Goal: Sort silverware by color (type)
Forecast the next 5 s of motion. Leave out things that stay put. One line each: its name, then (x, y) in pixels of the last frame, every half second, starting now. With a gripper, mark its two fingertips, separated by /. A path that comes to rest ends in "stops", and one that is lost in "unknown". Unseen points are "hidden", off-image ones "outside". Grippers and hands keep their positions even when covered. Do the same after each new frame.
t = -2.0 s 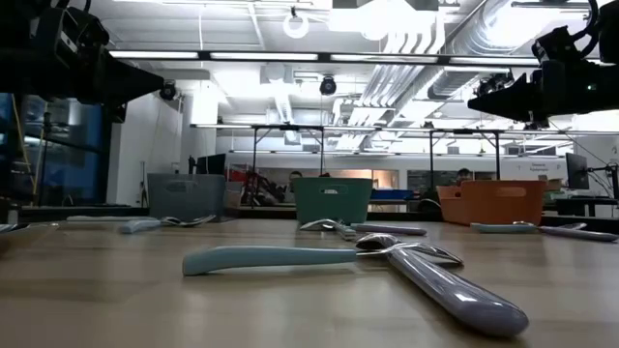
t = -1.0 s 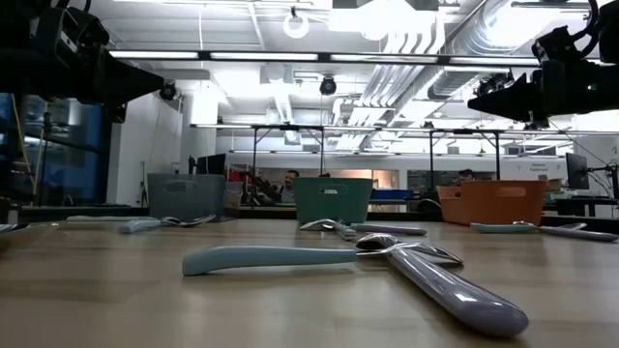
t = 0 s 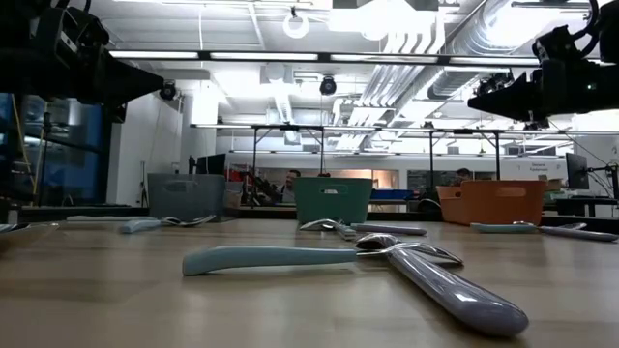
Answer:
purple-handled spoon: (366, 228) (366, 228) (366, 228) (366, 228) (366, 228) (366, 228) (366, 228) (360, 213) (330, 145) (328, 157) hidden
robot's right gripper: (469, 105)/(469, 105) (475, 55)/(475, 55) (436, 56)/(436, 56) (385, 98)/(385, 104) (370, 193)/(374, 197) (352, 227)/(359, 226) (356, 232)/(358, 232) (350, 216)/(351, 216) (317, 132)/(319, 134) (324, 159)/(326, 160) (326, 198)/(328, 198)

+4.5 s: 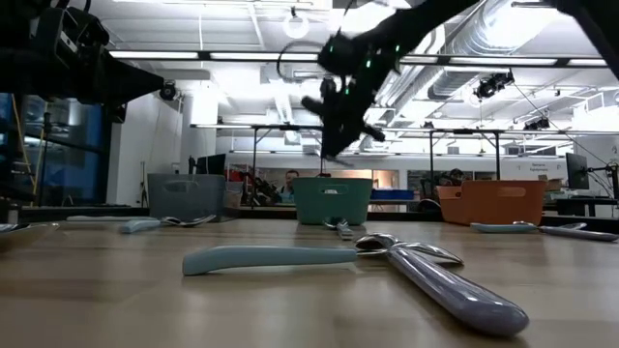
robot's left gripper: (163, 84)/(163, 84) (163, 84)/(163, 84) (163, 84)/(163, 84) (163, 84)/(163, 84) (163, 84)/(163, 84) (163, 84)/(163, 84) (163, 84)/(163, 84) (167, 74)/(167, 74) (170, 128)/(170, 128) (151, 171)/(150, 170) (138, 206)/(138, 207)
robot's right gripper: (324, 159)/(326, 160) (326, 198)/(328, 198) (324, 199)/(329, 201) (308, 164)/(309, 164) (252, 119)/(252, 119) (220, 140)/(220, 140) (200, 157)/(200, 157) (267, 155)/(267, 155) (351, 116)/(351, 116) (367, 116)/(367, 116) (366, 111)/(366, 111)

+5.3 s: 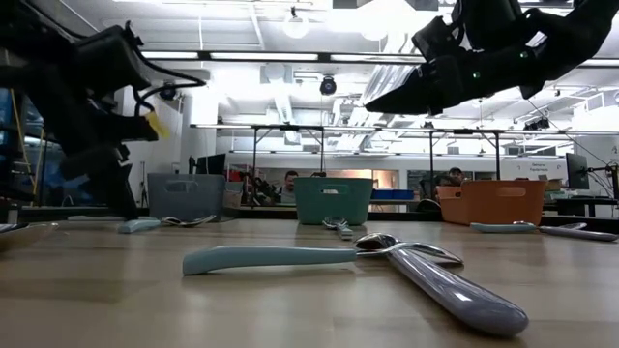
robot's left gripper: (135, 216)/(134, 219) (135, 229)/(134, 231) (135, 222)/(135, 223) (194, 141)/(194, 140) (201, 178)/(202, 178) (201, 202)/(202, 202) (198, 202)/(202, 201) (213, 157)/(215, 157) (228, 126)/(228, 126) (222, 119)/(222, 119) (216, 114)/(216, 114)

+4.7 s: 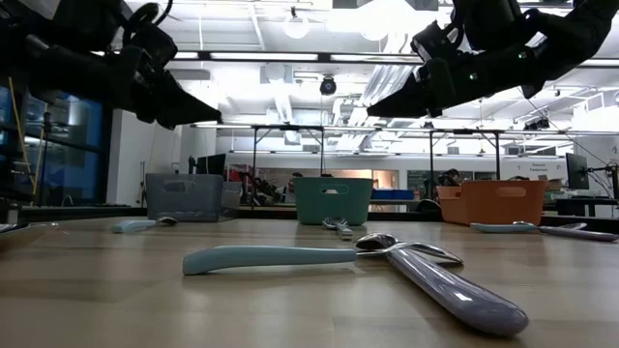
blue-handled spoon: (526, 228) (526, 228) (526, 228) (526, 228) (526, 228) (527, 228) (528, 228) (530, 228) (515, 218) (490, 202) (471, 187)
robot's left gripper: (220, 116)/(220, 116) (214, 120)/(214, 120) (216, 133)/(216, 133) (213, 154)/(213, 154) (214, 154)/(213, 154) (225, 152)/(225, 152) (231, 147)/(231, 147) stops
robot's right gripper: (366, 113)/(366, 113) (367, 113)/(367, 113) (401, 138)/(401, 138) (458, 177)/(458, 176) (468, 203)/(465, 200) (479, 210)/(473, 209) (481, 210)/(474, 210) (493, 236)/(486, 234) (492, 242)/(489, 241) (462, 222)/(461, 222) (427, 174)/(426, 174)

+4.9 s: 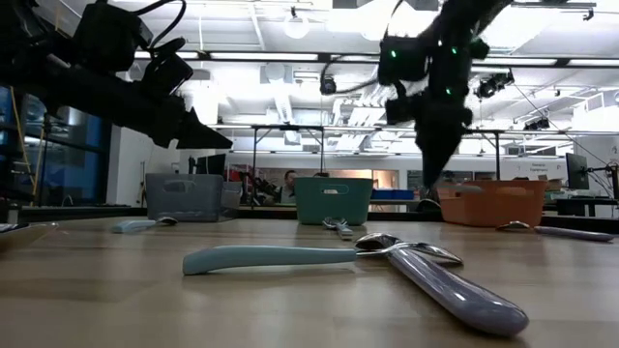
robot's left gripper: (231, 145)/(231, 145) (229, 151)/(229, 151) (229, 151)/(229, 151) (229, 151)/(229, 151) (229, 152)/(229, 152) (229, 152)/(229, 152) (228, 154)/(228, 154) (228, 148)/(228, 147) (187, 151)/(187, 151) (79, 157)/(72, 155) outside
robot's right gripper: (429, 185)/(428, 185) (437, 159)/(439, 158) (454, 184)/(456, 184) (455, 206)/(457, 205) (450, 215)/(452, 215) (440, 205)/(445, 203) (426, 172)/(426, 172) (404, 138)/(404, 138) (392, 114)/(392, 114) stops

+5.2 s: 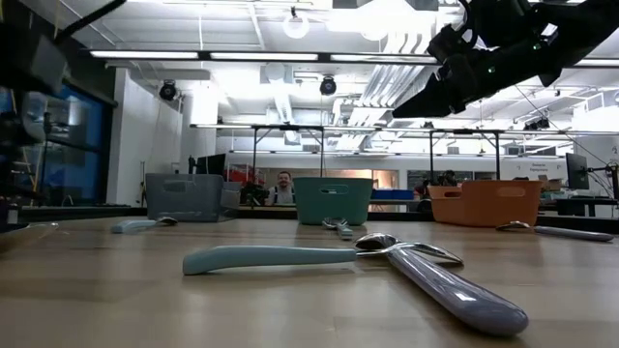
purple-handled spoon: (15, 237) (25, 238) (34, 239) (43, 240) (45, 241) (45, 241) (45, 241) (46, 240) (48, 239) (82, 190) (240, 114)
robot's left gripper: outside outside outside (6, 158)/(5, 158) (43, 162)/(35, 155) (59, 169)/(45, 152) (38, 205)/(23, 199) (2, 245)/outside (20, 245)/(14, 245) (115, 188)/(115, 188) (264, 109)/(264, 109)

